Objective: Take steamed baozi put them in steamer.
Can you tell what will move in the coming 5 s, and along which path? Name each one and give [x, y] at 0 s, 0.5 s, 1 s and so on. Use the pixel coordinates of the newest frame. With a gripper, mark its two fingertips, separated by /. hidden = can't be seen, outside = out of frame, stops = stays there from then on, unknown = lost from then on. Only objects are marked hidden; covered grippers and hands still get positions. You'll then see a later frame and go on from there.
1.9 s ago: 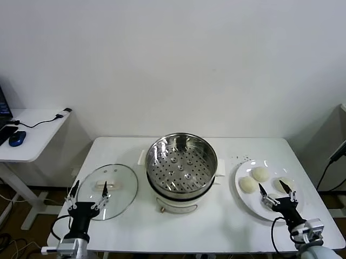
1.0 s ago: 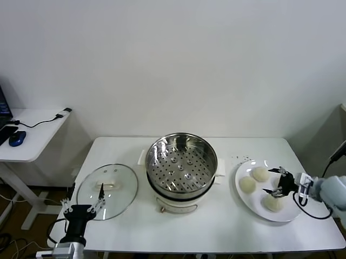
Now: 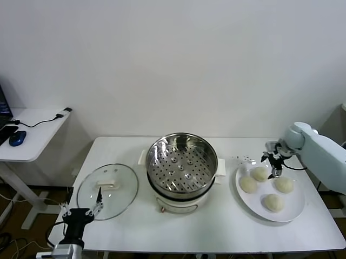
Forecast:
white baozi: [261, 174] [259, 173] [258, 173] [259, 168] [233, 132] [193, 132] [184, 148] [183, 152] stops
robot's left gripper: [72, 188]/[99, 188] [73, 190]/[99, 190] [74, 192]/[101, 192] [75, 194]/[101, 194] [74, 195]/[100, 195] [75, 199]/[101, 199] [72, 201]/[98, 201] [72, 202]/[99, 202] [72, 202]/[99, 202] [72, 203]/[98, 203] [70, 206]/[97, 206]
robot's right gripper: [263, 162]/[269, 179] [261, 166]/[268, 182] [261, 167]/[266, 180] [256, 156]/[262, 167] [216, 122]/[228, 130] [177, 133]/[192, 136] [176, 149]/[190, 150] [174, 150]/[193, 151] [187, 130]/[206, 139] [231, 135]/[239, 152] [249, 165]/[254, 183]

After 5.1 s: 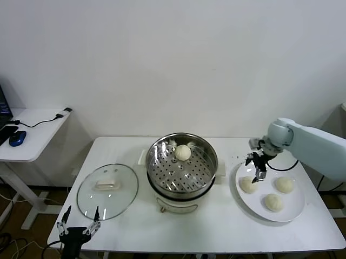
white baozi: [248, 185] [248, 185] [247, 182] [244, 166] [215, 152] [179, 138] [173, 149] [166, 161] [163, 168] stops
robot's left gripper: [70, 207]/[96, 207] [71, 208]/[97, 208] [71, 209]/[97, 209] [71, 209]/[97, 210] [73, 209]/[100, 209] [74, 209]/[101, 210] [73, 210]/[99, 211] [74, 210]/[100, 211] [74, 209]/[101, 210] stops
robot's right gripper: [250, 169]/[255, 186] [250, 178]/[254, 195] [250, 180]/[253, 192] [246, 161]/[247, 172] [211, 126]/[213, 138] [178, 138]/[179, 150] [166, 157]/[167, 170] [166, 159]/[167, 176] [182, 147]/[185, 165] [225, 147]/[231, 166] [261, 176]/[268, 195]

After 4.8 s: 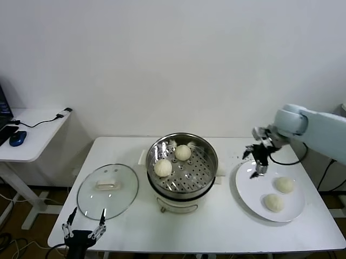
white baozi: [274, 202] [274, 202] [274, 202] [274, 201] [264, 179] [230, 144] [195, 153] [183, 175] [182, 183] stops
robot's left gripper: [76, 208]/[103, 209] [76, 210]/[103, 211] [76, 212]/[102, 213] [77, 212]/[103, 214] [77, 213]/[103, 214] [77, 213]/[104, 215] [75, 215]/[101, 216] [75, 216]/[101, 217] [75, 218]/[101, 219] [76, 218]/[101, 219] [76, 215]/[102, 216]
robot's right gripper: [251, 164]/[257, 183] [270, 187]/[278, 207] [273, 193]/[281, 212] [274, 196]/[280, 209] [265, 175]/[272, 186] [219, 130]/[231, 137] [182, 153]/[196, 155] [176, 177]/[190, 177] [172, 185]/[191, 184] [173, 169]/[195, 171] [208, 130]/[222, 146]

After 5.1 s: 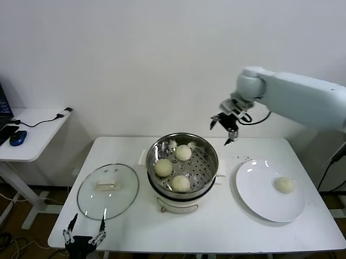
white baozi: [284, 185] [284, 185] [284, 184] [283, 184] [283, 184] [282, 183] [259, 152] [217, 134] [201, 150] [196, 163] [198, 168]
robot's left gripper: [76, 214]/[103, 216] [78, 215]/[104, 216] [78, 216]/[104, 218] [78, 218]/[104, 220] [78, 219]/[104, 220] [78, 219]/[104, 221] [85, 219]/[111, 221] stops
robot's right gripper: [219, 129]/[231, 146] [265, 153]/[270, 171] [284, 169]/[290, 187] [286, 176]/[292, 194] [284, 178]/[289, 191] [283, 177]/[287, 188] [258, 145]/[260, 156] [217, 130]/[218, 141] [200, 145]/[202, 156] [199, 158]/[202, 170] [200, 159]/[203, 176]

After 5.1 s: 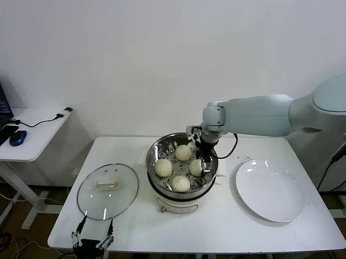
glass lid with white handle: [108, 192] [108, 192] [108, 192] [108, 192] [108, 192] [108, 192] [108, 191] [107, 191] [107, 190] [106, 188] [102, 179]
robot's left gripper: [85, 217]/[111, 219] [83, 216]/[109, 219] [78, 214]/[105, 216] [73, 208]/[101, 209] [65, 199]/[92, 205] [78, 185]/[93, 198] [100, 181]/[106, 195] [104, 173]/[107, 187] [103, 167]/[106, 180] [104, 169]/[106, 175] [97, 167]/[98, 168]
robot's right gripper: [200, 158]/[203, 175] [200, 147]/[203, 165] [192, 131]/[193, 150] [204, 118]/[195, 134] [223, 124]/[208, 136] [249, 148]/[232, 155] [260, 162]/[242, 167] [264, 169]/[245, 174] [264, 173]/[245, 178] [265, 175]/[247, 181] [267, 175]/[248, 180]

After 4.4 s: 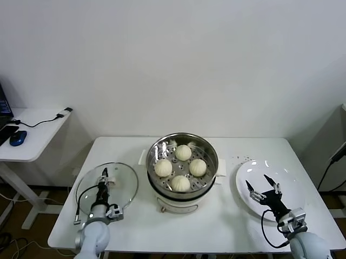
glass lid with white handle: [106, 189] [103, 180] [99, 171] [114, 162] [152, 156] [175, 158] [182, 162] stops
robot's left gripper: [104, 168]/[106, 175] [100, 168]/[100, 170] [82, 156]/[83, 157] [107, 140]/[107, 141] [149, 132]/[149, 134] [174, 136]/[174, 137] [179, 140]/[179, 141] [181, 142]/[181, 143] [180, 142]/[180, 147] [174, 140]/[177, 156] [133, 146]/[145, 161]
robot's right gripper: [265, 175]/[247, 180] [266, 175]/[247, 181] [270, 174]/[251, 179] [274, 172]/[255, 177] [279, 171]/[259, 176] [280, 171]/[261, 175] stops

